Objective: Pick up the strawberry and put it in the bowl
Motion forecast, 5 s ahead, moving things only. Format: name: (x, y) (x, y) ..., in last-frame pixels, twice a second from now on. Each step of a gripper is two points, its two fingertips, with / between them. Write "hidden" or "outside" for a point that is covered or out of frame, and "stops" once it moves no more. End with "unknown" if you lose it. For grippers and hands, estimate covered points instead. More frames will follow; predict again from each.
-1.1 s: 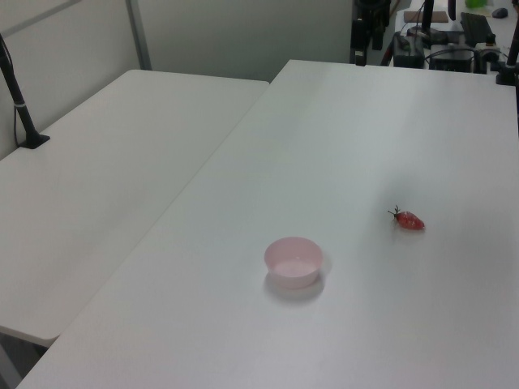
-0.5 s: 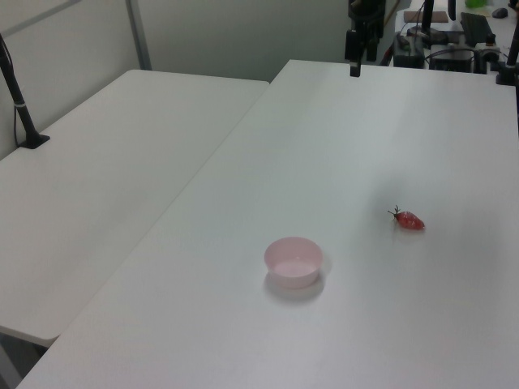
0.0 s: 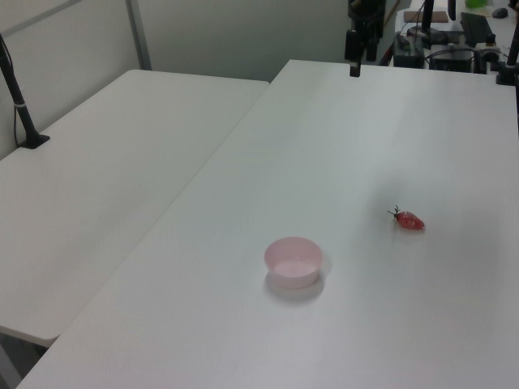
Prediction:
red strawberry: (410, 220) (410, 220) (410, 220) (410, 220) (409, 218) (417, 208) (420, 210) (419, 212) (409, 201) (375, 164) (329, 168)
gripper: (371, 62)/(356, 76) (370, 78)/(361, 94) (378, 158)/(380, 180) (406, 203)/(404, 230) (403, 216)/(399, 240) (408, 188)/(403, 214) (414, 191)/(412, 217) (418, 205)/(418, 226) (417, 209)/(417, 221) (375, 160)/(374, 170) (325, 164)/(323, 174)

